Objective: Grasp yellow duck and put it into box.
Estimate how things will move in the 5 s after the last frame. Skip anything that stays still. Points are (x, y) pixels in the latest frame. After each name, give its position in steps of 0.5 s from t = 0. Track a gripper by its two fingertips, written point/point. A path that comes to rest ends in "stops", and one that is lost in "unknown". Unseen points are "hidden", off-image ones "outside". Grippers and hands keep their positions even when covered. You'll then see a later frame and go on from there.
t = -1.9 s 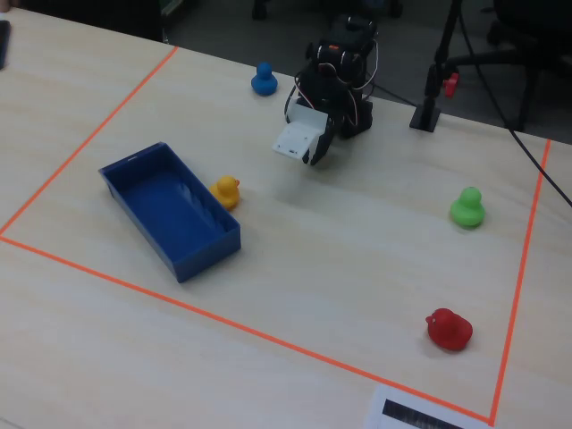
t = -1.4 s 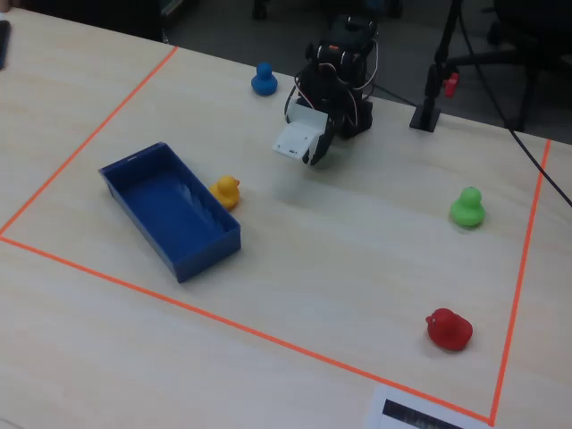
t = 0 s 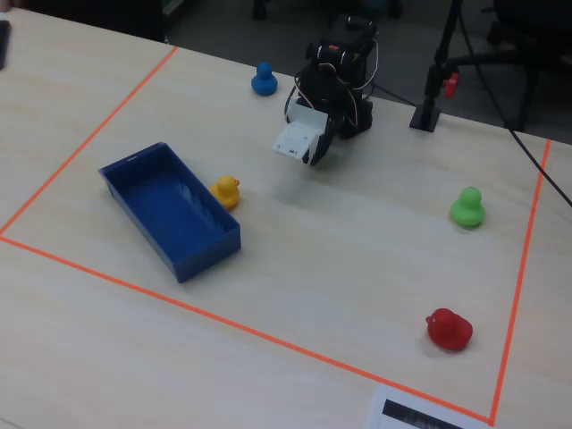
yellow rubber duck: (225, 193) (225, 193) (225, 193) (225, 193) (225, 193) (225, 193) (225, 193) (221, 191) (216, 183) (208, 161) (194, 144)
gripper: (308, 166)/(308, 166) (308, 166)/(308, 166) (308, 166)/(308, 166) (296, 160)/(296, 160) (263, 138)/(271, 142) (244, 163)/(257, 174) (222, 181)/(233, 195) (215, 192)/(226, 206) (213, 192)/(215, 197) (215, 142)/(215, 145) (188, 146)/(188, 149)

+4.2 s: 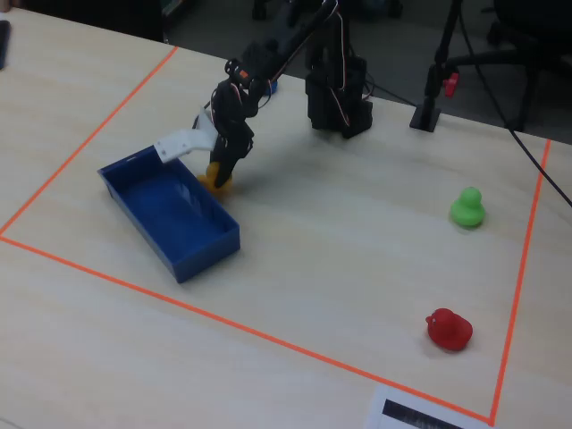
yellow rubber duck: (214, 180) (204, 148) (180, 160) (165, 192) (169, 203) (175, 206) (179, 210) (183, 215) stops
gripper: (211, 183)/(213, 187) (209, 136)/(209, 139) (172, 159)/(173, 162) (165, 205)/(166, 208) (165, 209)/(168, 218) (159, 193)/(160, 207) (176, 139)/(179, 144) (275, 127)/(275, 127) (299, 155)/(299, 155) (302, 164)/(302, 164) (301, 165)/(301, 165)

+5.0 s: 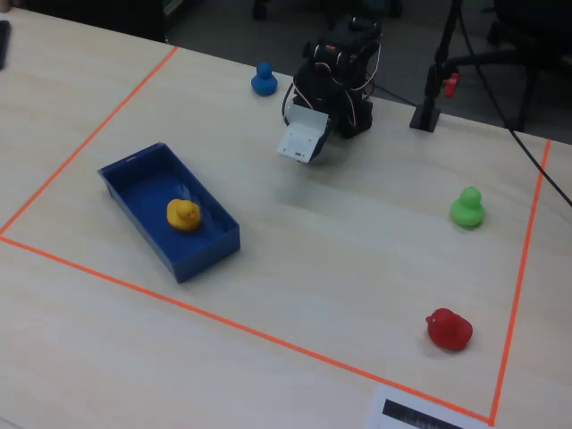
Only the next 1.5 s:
gripper: (301, 165)/(301, 165) (315, 168)/(315, 168) stops

